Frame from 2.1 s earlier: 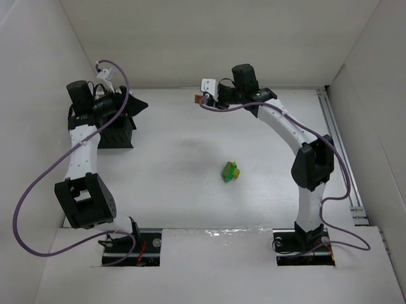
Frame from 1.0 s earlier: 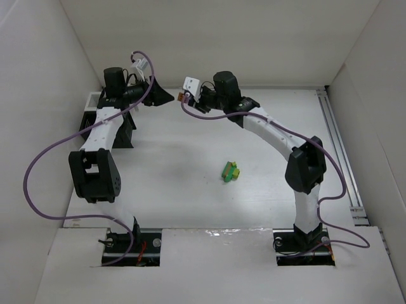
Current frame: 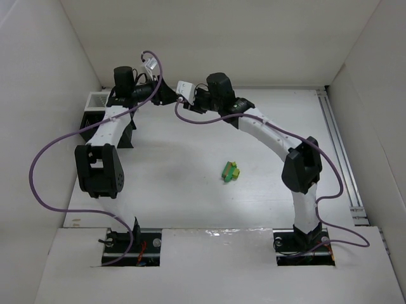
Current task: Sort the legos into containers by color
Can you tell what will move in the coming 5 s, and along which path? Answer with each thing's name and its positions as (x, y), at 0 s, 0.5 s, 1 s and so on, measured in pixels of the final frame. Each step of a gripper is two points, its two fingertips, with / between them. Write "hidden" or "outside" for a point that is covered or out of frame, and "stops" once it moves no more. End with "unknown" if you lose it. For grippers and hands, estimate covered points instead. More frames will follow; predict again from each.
orange lego brick: (178, 98) hidden (172, 100) (145, 103) (114, 108) (90, 123) (86, 124) hidden hidden hidden hidden
lavender lego brick: hidden hidden hidden hidden (213, 85) (209, 90) (209, 92) (199, 94) (190, 95) (182, 98) (178, 102)
robot's left gripper: (178, 96)/(182, 97) (179, 97)/(180, 97) (172, 96)/(174, 96) (155, 98)/(158, 98) (103, 113)/(106, 112) (80, 119)/(84, 119) (81, 119)/(84, 118) (84, 115)/(98, 112) (102, 99)/(125, 102) (146, 108)/(161, 124) (160, 103)/(171, 121)
robot's right gripper: (186, 104)/(188, 96) (185, 104)/(187, 96) (186, 107)/(188, 99) (196, 99)/(200, 92) (209, 89)/(213, 83) (207, 94)/(211, 89) (206, 95)/(210, 91) (202, 100)/(204, 95) (191, 94)/(192, 91) (179, 102)/(178, 101) (179, 106)/(177, 105)

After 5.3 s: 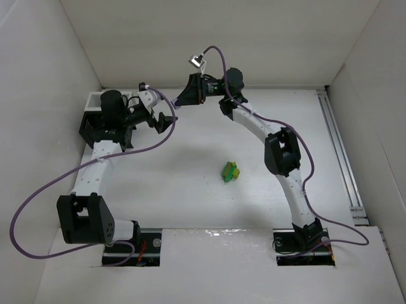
lavender lego brick: (176, 104) (174, 104) (173, 104) (173, 103) (158, 97) hidden hidden hidden hidden hidden hidden
robot's left gripper: (166, 97)/(178, 117) (168, 96)/(178, 110) (167, 94)/(178, 108) (171, 98)/(176, 105) (162, 95)/(168, 100) (111, 74)/(118, 72) (91, 93)/(98, 91) (94, 97)/(101, 95) (90, 99)/(104, 95) (90, 76)/(114, 74) (142, 93)/(165, 102)
robot's right gripper: (174, 104)/(173, 103) (172, 104)/(171, 103) (171, 102)/(170, 103) (171, 101)/(170, 102) (176, 101)/(175, 101) (191, 88)/(204, 79) (203, 102)/(219, 92) (207, 110)/(222, 99) (208, 115)/(222, 104) (218, 116)/(234, 105) (254, 130)/(269, 124)

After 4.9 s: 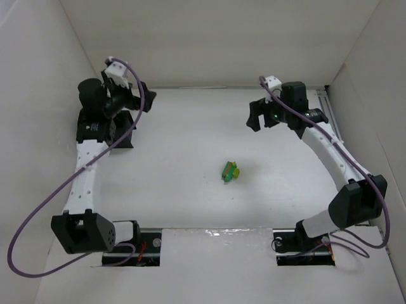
small lime lego piece: (234, 165) (234, 165) (234, 165) (234, 165) hidden hidden hidden hidden (211, 133) (205, 128) (200, 125)
robot's left gripper: (133, 84)/(156, 93) (141, 106)/(163, 114) (126, 108)/(152, 112) (123, 111)/(149, 114) (121, 112)/(147, 114) (121, 111)/(146, 113) (121, 112)/(147, 114) (132, 116)/(156, 123) (160, 123)/(175, 140) (185, 128)/(193, 145) (187, 118)/(196, 132)
robot's right gripper: (247, 123)/(264, 116) (247, 164)/(254, 156) (236, 163)/(243, 158) (231, 163)/(239, 157) (231, 164)/(239, 159) (228, 167)/(236, 162) (230, 168)/(235, 164) (227, 161)/(229, 160) (215, 130)/(216, 129) (205, 129)/(205, 129) (202, 124)/(202, 125)

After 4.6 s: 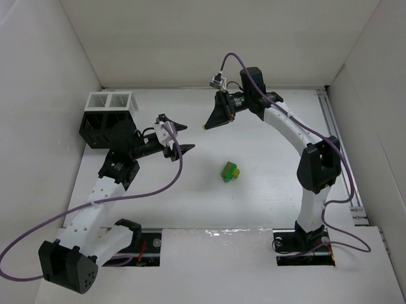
small lime lego piece: (204, 127) (200, 125) (195, 124) (193, 123) (191, 124) (190, 125) (187, 124) (154, 105) hidden hidden hidden
robot's left gripper: (187, 127)/(194, 143) (187, 118)/(197, 132) (189, 119)/(197, 131) (190, 120)/(197, 131) (190, 121)/(196, 129) (191, 123)/(194, 127) (188, 122)/(191, 125) (139, 100)/(143, 101) (121, 86)/(125, 86) (120, 95)/(124, 95) (118, 94)/(121, 94)
robot's right gripper: (204, 127)/(204, 128) (201, 124)/(201, 125) (196, 123)/(196, 124) (194, 123)/(194, 124) (192, 124)/(192, 125) (191, 125)/(191, 126) (189, 125)/(190, 126) (220, 103)/(227, 102) (226, 110)/(233, 109) stops

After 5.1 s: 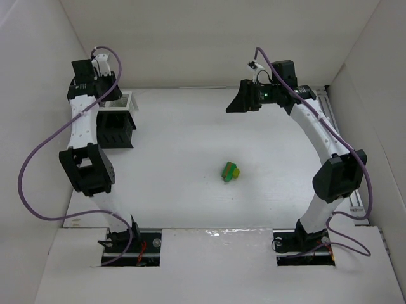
green and brown lego stack: (228, 172) (228, 172) (228, 172) (228, 172) (228, 172) (228, 172) (228, 172) (228, 172) (226, 168) (218, 153) (206, 135)
robot's left gripper: (118, 94)/(121, 94) (116, 97)/(120, 97) (111, 96)/(127, 95) (105, 76)/(132, 80) (112, 101)/(137, 103) (109, 97)/(135, 100) (108, 100)/(135, 101) (109, 100)/(135, 102) (112, 99)/(137, 101) (147, 112)/(164, 117) (184, 124)/(193, 129)
robot's right gripper: (226, 110)/(233, 109) (225, 111)/(232, 111) (226, 113)/(232, 111) (241, 163)/(246, 152) (235, 184)/(239, 173) (238, 178)/(243, 168) (237, 178)/(242, 168) (234, 178)/(238, 170) (232, 176)/(235, 171) (226, 152)/(229, 146) (211, 142)/(214, 135)

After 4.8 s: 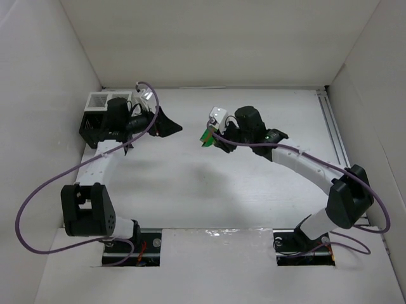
green and brown lego stack: (208, 136) (203, 133) (199, 133) (197, 130) (196, 128) (181, 127) (170, 138) (171, 150) (174, 153) stops
larger lime lego brick: hidden hidden hidden hidden (206, 130) (215, 129) (219, 115) (221, 108) (218, 113) (203, 114) (200, 115)
robot's left gripper: (172, 124)/(182, 127) (190, 126)/(197, 131) (193, 126)/(200, 131) (197, 127)/(200, 129) (198, 125)/(201, 127) (182, 119)/(186, 121) (168, 139)/(173, 141) (169, 144)/(182, 149) (174, 115)/(187, 125) (189, 119)/(200, 135) (186, 111)/(198, 125)
robot's right gripper: (214, 144)/(218, 137) (209, 138)/(212, 131) (204, 140)/(207, 132) (202, 137)/(205, 129) (204, 135)/(207, 128) (218, 140)/(222, 134) (216, 107)/(221, 102) (219, 109)/(224, 105) (217, 117)/(219, 116) (204, 115)/(204, 116) (201, 115)/(201, 116)

